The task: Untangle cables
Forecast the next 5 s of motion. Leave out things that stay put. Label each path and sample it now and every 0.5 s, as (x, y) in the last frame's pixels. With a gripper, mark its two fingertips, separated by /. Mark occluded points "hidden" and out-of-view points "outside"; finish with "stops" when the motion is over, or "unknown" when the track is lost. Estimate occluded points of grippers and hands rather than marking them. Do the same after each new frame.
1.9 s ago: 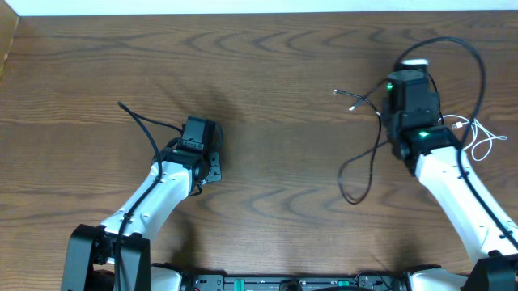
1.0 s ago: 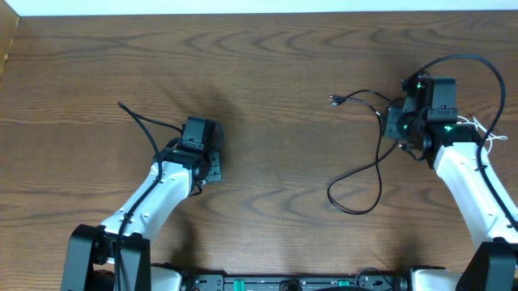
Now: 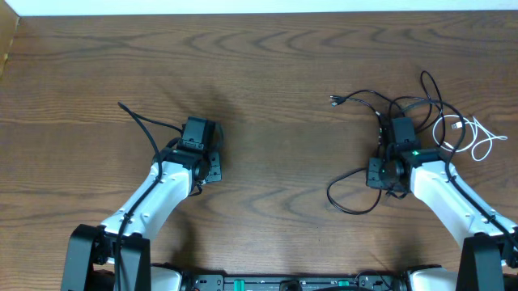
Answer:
black USB cable: (367, 147) (367, 147) (363, 147) (360, 148) (358, 148) (356, 148) stops
robot's right gripper: (376, 178)/(386, 179) (381, 175)/(386, 176) (381, 164)/(381, 164) (373, 175)/(380, 176) (372, 171)/(373, 172) (369, 172)/(369, 172) (364, 172)/(365, 172) (361, 173)/(362, 173) (359, 172)/(361, 172) (367, 169)/(367, 169) (364, 161)/(375, 164)

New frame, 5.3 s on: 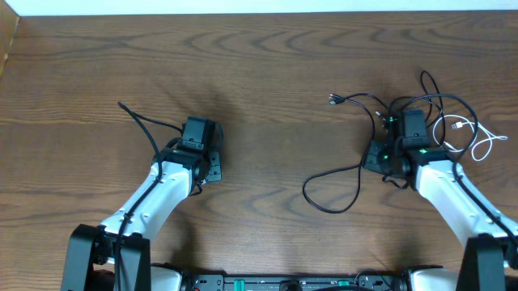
black USB cable: (353, 149) (352, 155) (358, 135) (367, 114) (372, 110) (370, 115) (370, 116) (369, 116) (367, 113) (369, 114) (372, 118)
robot's right gripper: (364, 157)/(376, 160) (363, 154)/(363, 154) (369, 116)/(369, 116) (399, 91)/(399, 91) (399, 91)/(419, 91) (384, 126)/(408, 128) (365, 167)/(386, 171) (359, 165)/(359, 166) (350, 162)/(365, 162) (363, 175)/(373, 175) (372, 174)/(372, 174)

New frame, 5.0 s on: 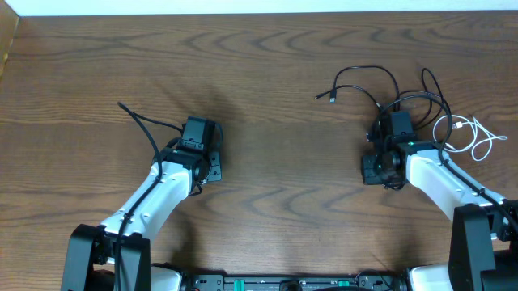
black USB cable: (372, 118) (369, 107) (366, 90) (371, 95) stops
black cable with narrow loop: (416, 110) (415, 108) (420, 100) stops
robot's left gripper: (196, 170)/(211, 168) (196, 170)/(211, 168) (196, 170)/(211, 168) (196, 170)/(211, 168) (202, 169)/(203, 169) (202, 169)/(203, 169) (207, 170)/(210, 170) stops
robot's right gripper: (372, 174)/(372, 174) (362, 151)/(362, 151) (360, 123)/(360, 123) (371, 139)/(372, 139) (361, 142)/(383, 141) (365, 163)/(395, 163) (363, 166)/(394, 166) (363, 167)/(382, 167) (359, 166)/(375, 166) (353, 165)/(353, 165) (348, 165)/(348, 165)

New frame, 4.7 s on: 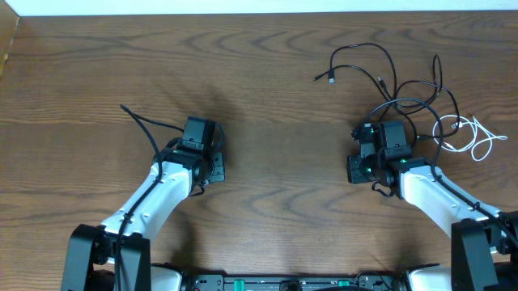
robot's left gripper: (209, 170)/(210, 170) (217, 169)/(219, 169) (207, 170)/(237, 170) stops
robot's right gripper: (350, 164)/(350, 164) (341, 164)/(363, 160) (339, 163)/(374, 157) (339, 163)/(374, 157) (339, 163)/(374, 157) (339, 163)/(374, 157) (340, 157)/(376, 151) (352, 141)/(393, 131) (352, 149)/(393, 139) (361, 184)/(402, 174) (372, 208)/(415, 198)

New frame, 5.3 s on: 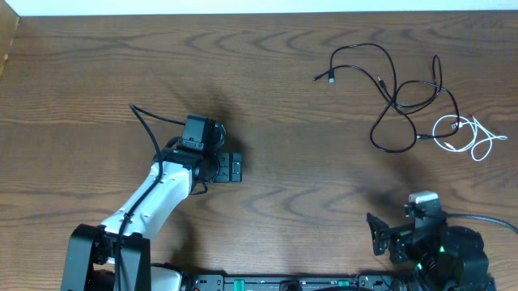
robot's left gripper: (205, 168)/(240, 169) (205, 168)/(240, 169) (206, 169)/(241, 169) (205, 168)/(240, 169) (206, 168)/(241, 169) (205, 168)/(241, 169) (205, 168)/(240, 169) (205, 168)/(240, 169) (205, 168)/(240, 169) (205, 167)/(240, 168) (183, 157)/(224, 160)
robot's right gripper: (370, 215)/(411, 206) (366, 218)/(406, 210) (378, 173)/(425, 161) (383, 165)/(432, 153) (368, 169)/(410, 160) (371, 166)/(414, 156) (370, 168)/(412, 160) stops

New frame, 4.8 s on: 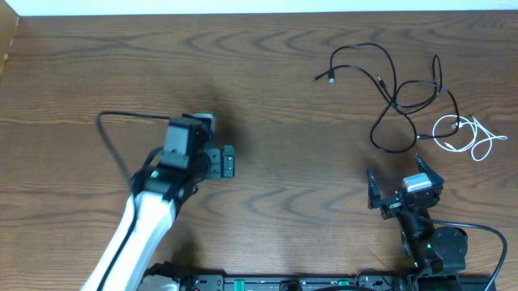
robot's left gripper: (194, 152)/(232, 154) (167, 182)/(211, 186) (172, 205)/(213, 209) (175, 207)/(215, 213) (170, 167)/(214, 176) (165, 158)/(210, 169) (175, 152)/(218, 164) (177, 162)/(217, 169) (167, 163)/(208, 166) stops

